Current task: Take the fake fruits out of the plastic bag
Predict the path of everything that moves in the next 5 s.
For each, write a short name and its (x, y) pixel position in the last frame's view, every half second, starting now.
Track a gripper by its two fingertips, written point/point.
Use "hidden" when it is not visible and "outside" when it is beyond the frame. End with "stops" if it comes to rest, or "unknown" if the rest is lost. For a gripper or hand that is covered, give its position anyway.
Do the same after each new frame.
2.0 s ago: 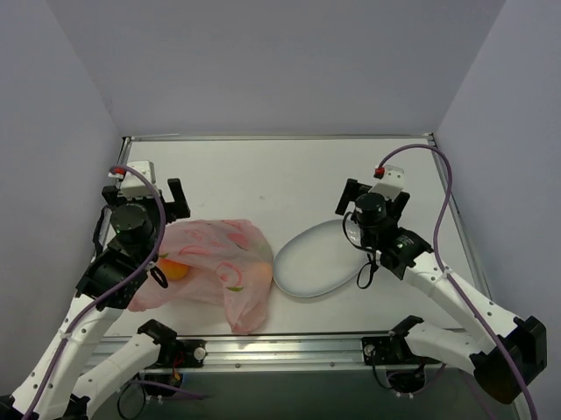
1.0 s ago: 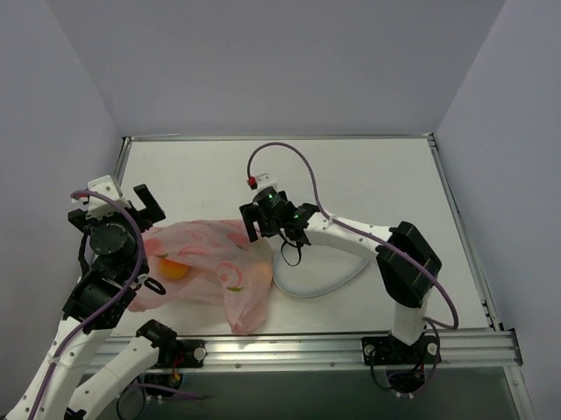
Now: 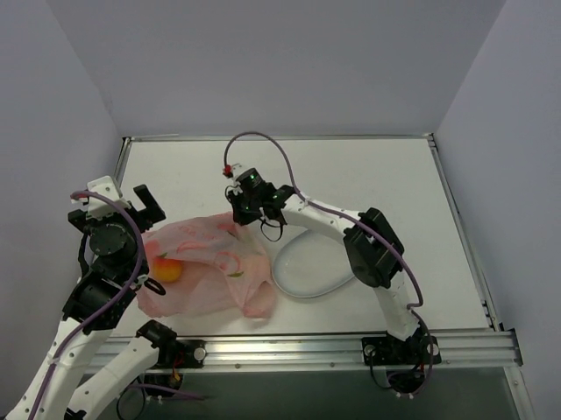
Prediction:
pink plastic bag: (207, 267) (231, 226) (247, 208) (252, 205) (254, 206) (253, 204) (261, 202) (258, 198) (258, 199) (257, 200) (254, 201)
yellow peach with leaf: (257, 267) (273, 236) (282, 222) (290, 218) (293, 217) hidden hidden (290, 203) (289, 202) hidden hidden
red-orange peach: (167, 268) hidden hidden hidden hidden hidden (235, 212) (241, 214) (240, 218) stops
robot's left gripper: (107, 201)/(146, 187) (114, 199)/(152, 186) (134, 193)/(172, 185) (184, 191)/(218, 195) (212, 202)/(234, 208) (226, 202)/(226, 202) (233, 193)/(233, 193) (230, 187)/(230, 187) (228, 196)/(228, 196) (235, 202)/(235, 202) (234, 202)/(234, 202)
robot's right gripper: (234, 219)/(234, 219) (266, 171)/(266, 171) (290, 163)/(290, 163) (281, 155)/(299, 153) (288, 148)/(311, 144) (273, 219)/(279, 216) (245, 232)/(252, 230) (261, 198)/(283, 197) (279, 197)/(305, 194) (286, 208)/(311, 204) (288, 206)/(307, 203)

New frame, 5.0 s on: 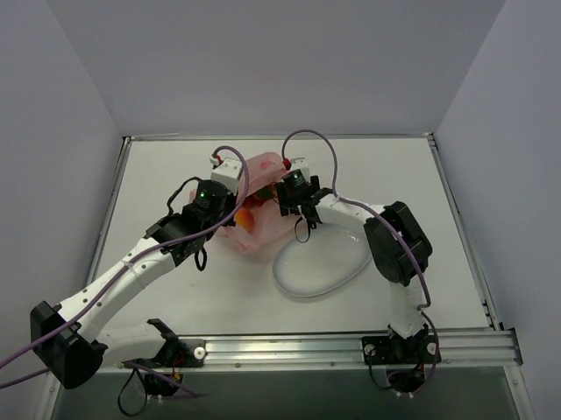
red-orange peach: (242, 220) (241, 219) (240, 217) (240, 217) (240, 219) hidden hidden (247, 226) (266, 235) (294, 249) (301, 251)
robot's left gripper: (234, 202)/(234, 202) (224, 200)/(224, 200) (211, 196)/(211, 196) (217, 198)/(217, 198) (233, 203)/(233, 203) (231, 204)/(231, 204) (230, 204)/(230, 204) (230, 206)/(230, 206) (220, 206)/(220, 206) (210, 204)/(210, 204) (212, 205)/(212, 205)
robot's right gripper: (288, 206)/(307, 203) (279, 230)/(299, 224) (294, 268)/(314, 263) (288, 274)/(314, 268) (279, 237)/(293, 234) (257, 216)/(272, 214) (226, 224)/(248, 220) (223, 226)/(241, 223) (241, 221)/(260, 217) (276, 248)/(296, 241) (283, 250)/(304, 242)

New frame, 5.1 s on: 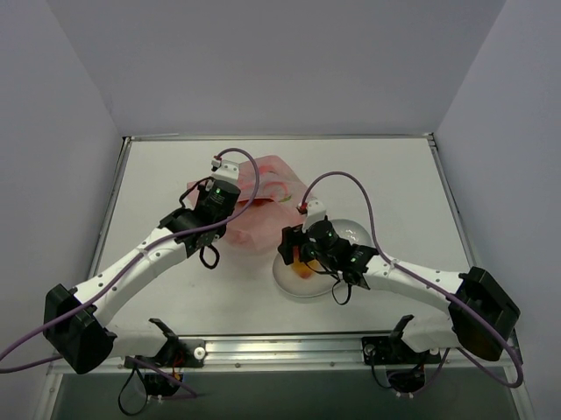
yellow peach with leaf: (305, 265) (314, 269) (319, 273) (324, 273) stops
robot's left gripper: (212, 205)/(212, 205) (213, 205)/(213, 205) (213, 205)/(213, 205) (222, 202)/(222, 202) (236, 206)/(236, 206) (245, 210)/(245, 210) (248, 212)/(248, 212) (233, 210)/(233, 210) (221, 203)/(221, 203) (238, 205)/(238, 205) (246, 209)/(246, 209)
robot's right gripper: (281, 249)/(302, 241) (278, 258)/(298, 250) (280, 261)/(306, 249) (271, 239)/(289, 232) (252, 211)/(275, 204) (245, 199)/(267, 193) (261, 192)/(261, 192) (262, 185)/(262, 185) (260, 204)/(268, 202) (239, 198)/(260, 195) (236, 178)/(261, 178)

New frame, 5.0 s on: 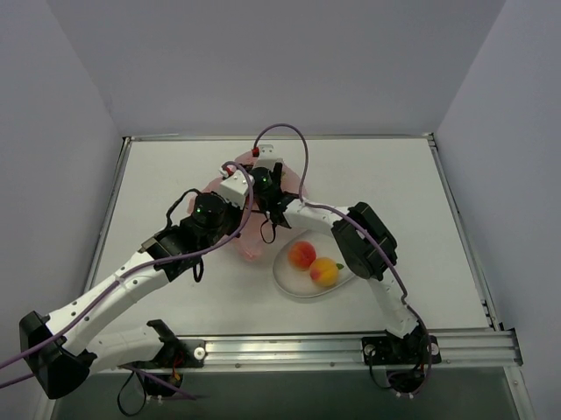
bunch of red berries with leaves: hidden hidden (266, 197) (268, 199) (273, 201) (287, 206) (328, 230) (339, 242) (333, 247) stops
robot's left gripper: (245, 209)/(245, 209) (250, 212)/(250, 212) (236, 208)/(236, 208) (217, 204)/(217, 204) (222, 201)/(222, 201) (225, 199)/(225, 199) (221, 196)/(221, 196) (222, 196)/(222, 196) (222, 199)/(222, 199) (219, 203)/(219, 203) (224, 208)/(224, 208)
robot's right gripper: (237, 179)/(261, 178) (254, 183)/(257, 182) (259, 186)/(259, 186) (267, 191)/(267, 191) (271, 188)/(271, 188) (284, 195)/(284, 195) (338, 215)/(338, 215) (346, 237)/(348, 238) (316, 205)/(334, 206) (252, 214)/(265, 210) (223, 210)/(244, 202)

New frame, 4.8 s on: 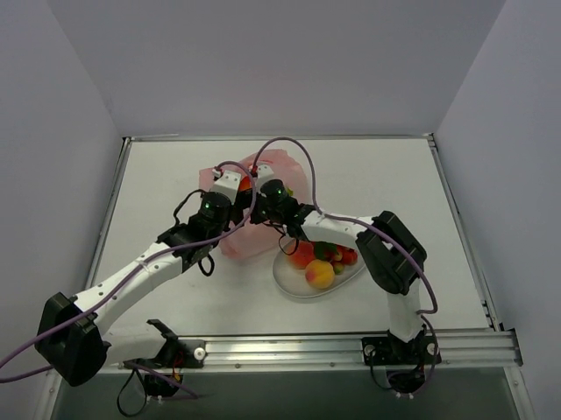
pink plastic bag: (255, 202) (255, 203) (254, 202) (249, 199) (248, 201) (246, 206) (243, 207) (246, 208) (250, 211) stops
bunch of red berries with leaves: (334, 251) (333, 251) (332, 251) (332, 251) (332, 251) (332, 251) (334, 251) (334, 247) (337, 243) stops
dark green avocado: hidden hidden hidden hidden hidden (243, 207) (251, 214) (263, 241) (284, 260) (297, 273) (296, 272)
robot's left gripper: (222, 207)/(222, 207) (230, 211)/(230, 211) (250, 206)/(250, 206) (262, 206)/(262, 206) (266, 204)/(266, 204) (225, 210)/(225, 210) (213, 218)/(213, 218) stops
robot's right gripper: (230, 215)/(251, 207) (221, 208)/(243, 202) (217, 196)/(237, 193) (206, 208)/(226, 204) (210, 207)/(223, 205) (220, 204)/(234, 202) (233, 206)/(247, 203) (245, 236)/(258, 228) (268, 257)/(282, 249) (269, 265)/(287, 253) (260, 253)/(275, 243)

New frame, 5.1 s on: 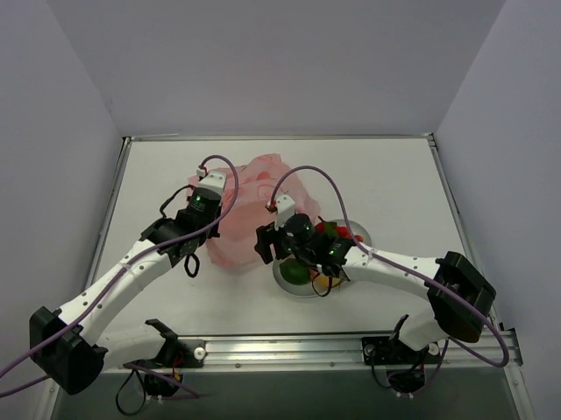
pink plastic bag: (251, 212) (256, 211) (259, 212) (257, 214) (254, 216) (255, 212) (261, 204) (259, 203) (254, 202) stops
red and yellow pear-shaped fruit: hidden hidden hidden hidden hidden hidden (262, 225) (270, 241) (282, 252) (287, 259) (286, 261)
robot's left gripper: (213, 218)/(213, 218) (223, 217)/(223, 217) (239, 216)/(239, 216) (265, 224)/(265, 224) (247, 223)/(247, 223) (227, 225)/(227, 225) (233, 218)/(233, 218) (236, 216)/(236, 216) (209, 210)/(209, 210) (197, 208)/(197, 208) (206, 209)/(206, 209)
robot's right gripper: (256, 248)/(272, 238) (236, 228)/(257, 218) (229, 201)/(253, 194) (224, 207)/(247, 200) (231, 207)/(247, 203) (239, 203)/(256, 198) (254, 225)/(271, 219) (257, 246)/(271, 237) (276, 255)/(291, 246) stops

